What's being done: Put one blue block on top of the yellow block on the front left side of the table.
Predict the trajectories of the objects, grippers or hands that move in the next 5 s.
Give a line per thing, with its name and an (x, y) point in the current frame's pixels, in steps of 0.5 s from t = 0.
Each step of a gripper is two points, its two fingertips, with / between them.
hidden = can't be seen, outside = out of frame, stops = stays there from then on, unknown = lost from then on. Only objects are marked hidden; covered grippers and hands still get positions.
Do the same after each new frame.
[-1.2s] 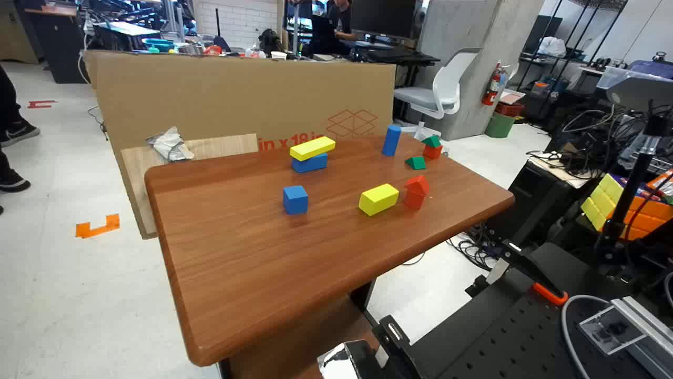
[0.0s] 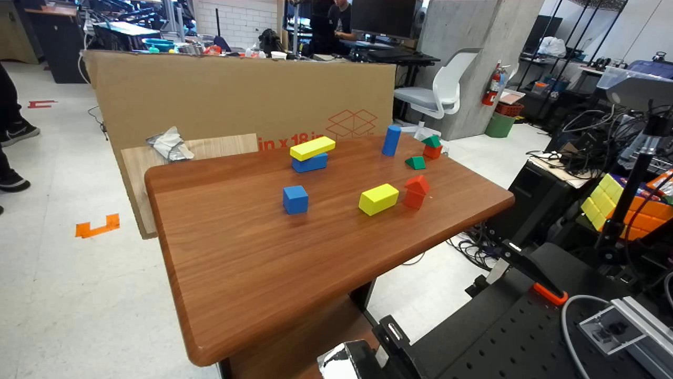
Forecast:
blue cube: (296, 200) (296, 200) (296, 200) (296, 200) (296, 200) (296, 200) (292, 201) (282, 197) (300, 165) (342, 142) (385, 153)
gripper: outside outside (397, 71)/(326, 50) (372, 114)/(311, 112) (345, 151)/(288, 154) (328, 175)/(273, 181) (309, 199)/(267, 207) (290, 200)/(270, 203) (293, 168)/(271, 171) (347, 143)/(327, 144) (395, 154)/(379, 157)

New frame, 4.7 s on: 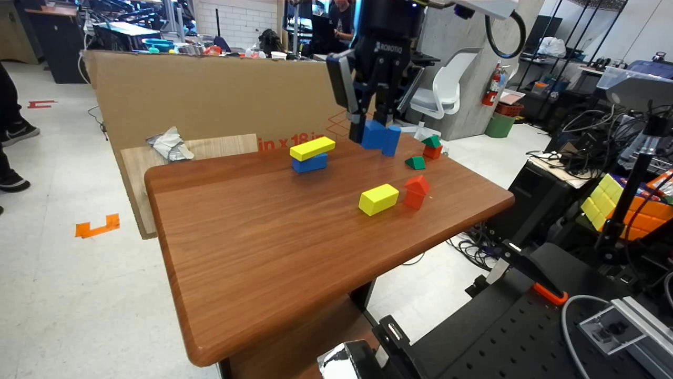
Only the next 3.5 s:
blue cube: (372, 136) (397, 168) (393, 167) (388, 170) (382, 178) stops
gripper: (375, 139)/(357, 141) (400, 171)/(385, 176) (395, 171)/(380, 176) (392, 171)/(377, 176) (385, 179)/(371, 184) (382, 183)/(369, 189) (388, 182)/(364, 193) (386, 125)/(340, 138)

